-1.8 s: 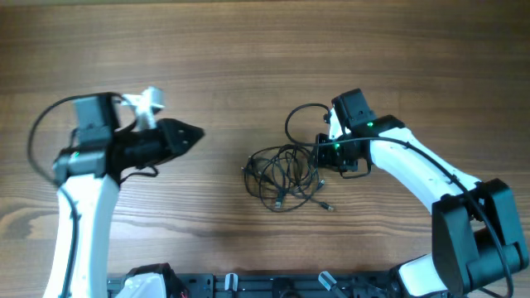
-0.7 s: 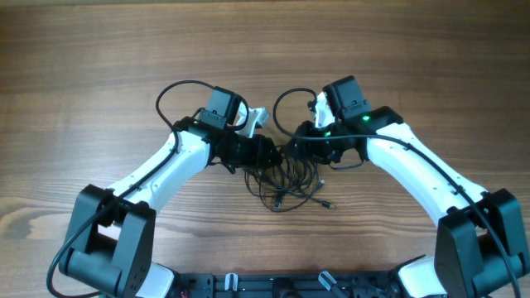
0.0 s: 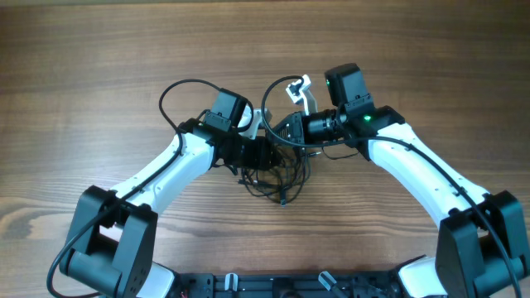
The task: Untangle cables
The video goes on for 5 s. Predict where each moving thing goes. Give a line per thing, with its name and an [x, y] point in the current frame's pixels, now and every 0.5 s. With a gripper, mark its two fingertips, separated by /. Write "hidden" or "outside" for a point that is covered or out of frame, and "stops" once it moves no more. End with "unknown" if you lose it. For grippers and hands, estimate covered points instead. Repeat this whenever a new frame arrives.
tangled black cables: [277, 170] [283, 164] [243, 155] [219, 148] [259, 154] [267, 155] [267, 150] [267, 150] [265, 149] [261, 147] [284, 145]
robot's left gripper: [267, 160]/[281, 162] [272, 162]/[272, 162] [213, 155]/[213, 155] [158, 158]/[158, 158] [234, 144]/[234, 144] [249, 145]/[250, 145] [250, 136]/[250, 136] [258, 126]/[259, 126] [233, 145]/[233, 145] [227, 148]/[227, 148] [218, 147]/[219, 147]
robot's right gripper: [266, 136]/[266, 136] [275, 120]/[275, 120] [364, 105]/[364, 105] [477, 131]/[477, 132] [395, 119]/[403, 125] [311, 157]/[327, 157] [287, 164]/[302, 160] [290, 163]/[290, 163] [300, 146]/[300, 146] [364, 103]/[364, 103] [395, 125]/[395, 125]

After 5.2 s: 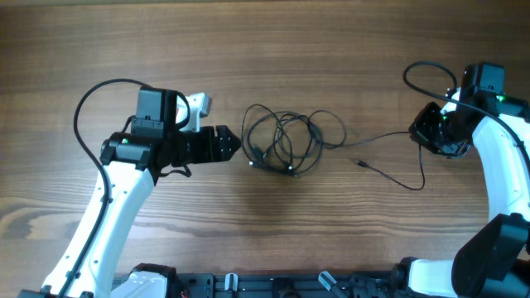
tangled black cables: [295, 145] [295, 145] [295, 145] [293, 140] [272, 123] [262, 136] [275, 149] [280, 151] [282, 153] [283, 156] [286, 161]
robot's left gripper: [212, 146]/[239, 143] [268, 135]/[292, 140] [274, 116]/[296, 123] [242, 117]/[243, 117] [141, 99]/[141, 99] [157, 109]/[157, 108] [197, 123]/[197, 123] [209, 146]/[232, 138] [226, 150]/[248, 145] [228, 154]/[250, 150] [256, 172]/[280, 173]
robot's right gripper: [413, 137]/[413, 137] [401, 136]/[402, 136] [401, 136]/[401, 136] [409, 135]/[409, 136] [450, 141]/[450, 141] [434, 121]/[440, 130] [327, 133]/[342, 134] [306, 167]/[318, 167] [307, 175]/[313, 175] [305, 179]/[306, 179] [282, 169]/[283, 169]

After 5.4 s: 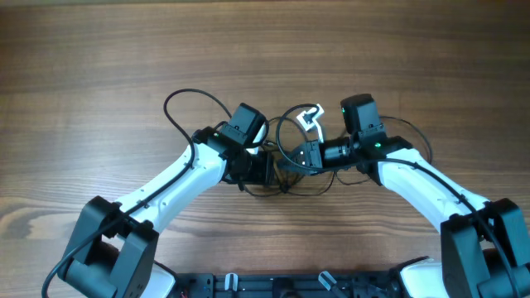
tangled black cables: [288, 164] [283, 163] [277, 162] [274, 161] [274, 161] [274, 161] [274, 161] [274, 155] [258, 153] [248, 149] [249, 146]
robot's left gripper: [250, 176]/[272, 177] [214, 173]/[248, 164] [214, 173]/[248, 164] [215, 174]/[249, 165] [215, 173]/[249, 164] [216, 173]/[249, 164] [215, 173]/[249, 164] [222, 175]/[254, 168] [220, 143]/[241, 127] [242, 142]/[250, 135] [247, 141]/[251, 137]
robot's right gripper: [279, 165]/[279, 165] [283, 185]/[296, 185] [275, 192]/[285, 193] [271, 199]/[277, 199] [275, 187]/[284, 188] [272, 197]/[279, 196] [275, 198]/[278, 198] [266, 181]/[266, 181] [275, 152]/[275, 152] [267, 133]/[267, 133] [268, 130]/[269, 130]

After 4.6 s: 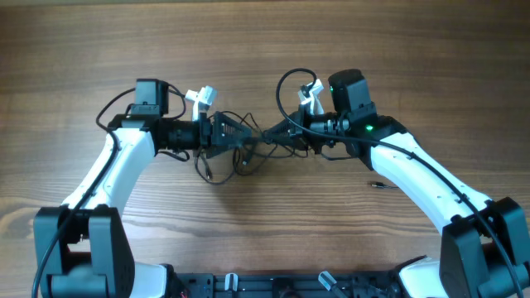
tangled black cables: [248, 148] [249, 145] [251, 148] [256, 119] [247, 119] [252, 134] [255, 138] stops
robot's left gripper: [241, 141]/[249, 133] [249, 147]/[257, 138] [251, 133]/[260, 125] [253, 104]/[253, 103] [207, 91]/[207, 91] [229, 130]/[237, 117] [253, 136]/[259, 129] [257, 131]/[260, 125] [251, 138]/[254, 131] [251, 135]/[253, 131] [252, 133]/[253, 129]

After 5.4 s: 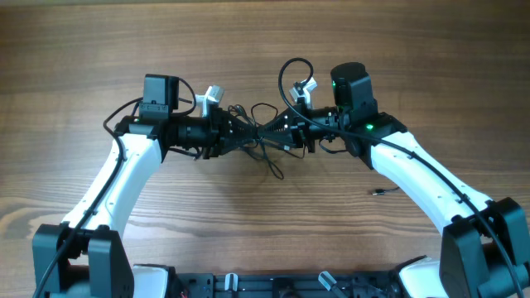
robot's left gripper: [255, 136]/[257, 132] [256, 134]/[256, 134] [228, 126]/[228, 126] [254, 146]/[259, 139] [261, 144]/[264, 140] [239, 128]/[242, 125] [246, 128]/[248, 123] [247, 136]/[248, 131] [250, 139]/[252, 134] stops
robot's right gripper: [260, 132]/[260, 132] [260, 132]/[260, 132] [287, 149]/[287, 150] [268, 126]/[269, 126] [259, 128]/[260, 129] [256, 132]/[256, 132] stops

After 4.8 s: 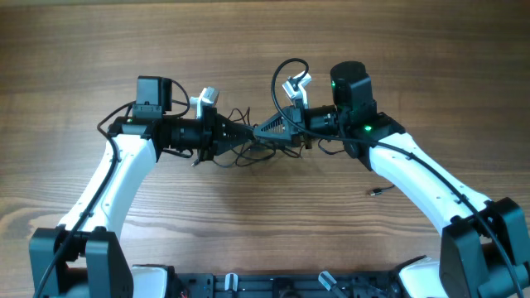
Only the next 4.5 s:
robot's left gripper: [251, 136]/[252, 135] [251, 136]/[252, 135] [252, 134]/[252, 134] [237, 126]/[237, 126] [264, 146]/[264, 144] [259, 150]/[265, 143] [247, 134]/[250, 130] [250, 134]/[252, 130] [256, 138]/[258, 134] [255, 140]/[258, 136]
robot's right gripper: [256, 132]/[256, 132] [256, 132]/[256, 132] [256, 132]/[256, 132] [278, 152]/[278, 152] [268, 133]/[268, 133] [261, 131]/[262, 131] stops

